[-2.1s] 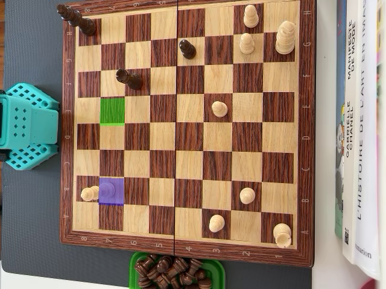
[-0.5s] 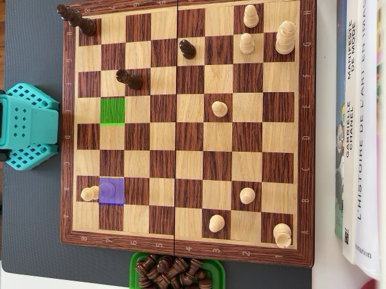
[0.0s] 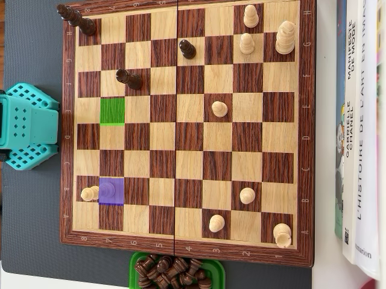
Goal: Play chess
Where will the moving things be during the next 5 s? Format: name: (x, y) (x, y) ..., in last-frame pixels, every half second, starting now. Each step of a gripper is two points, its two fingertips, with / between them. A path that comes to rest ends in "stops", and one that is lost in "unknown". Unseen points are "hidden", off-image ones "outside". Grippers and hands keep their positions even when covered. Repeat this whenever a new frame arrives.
gripper: outside outside outside outside outside outside outside (32, 169)/(20, 206) (85, 188)/(76, 212) (74, 185)/(67, 204) (80, 193)/(75, 210)

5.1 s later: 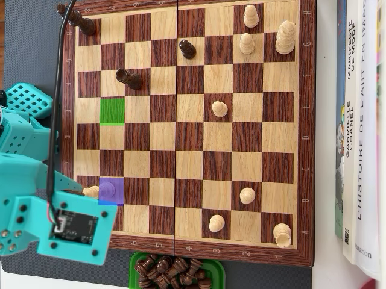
gripper: (82, 191)/(77, 208) (86, 187)/(82, 203) (90, 185)/(86, 200) (97, 186)/(94, 201) (93, 183)/(90, 199) (93, 183)/(90, 198) (92, 183)/(91, 190) (92, 183)/(90, 189) (92, 180)/(91, 186) (94, 144)/(93, 151) (86, 114)/(86, 120)

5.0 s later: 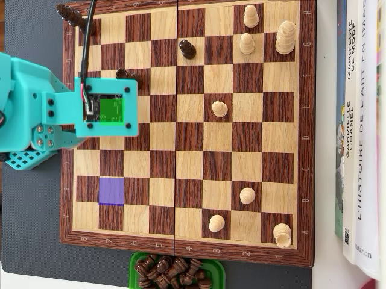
gripper: (86, 114)/(86, 120) (85, 101)/(85, 107) (92, 98)/(92, 104) (92, 99)/(93, 105) (92, 98)/(92, 104) (92, 98)/(93, 105) (93, 98)/(94, 113) (100, 94)/(101, 114) (104, 80)/(106, 103) (140, 76)/(142, 107) (88, 52)/(91, 98)

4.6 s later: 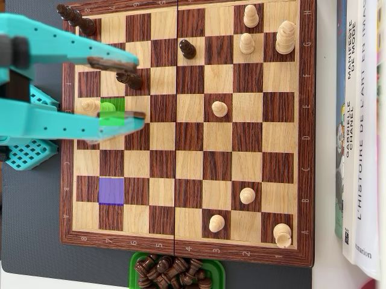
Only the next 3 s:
gripper: (145, 71)/(146, 104) (57, 60)/(59, 109) outside outside outside outside outside

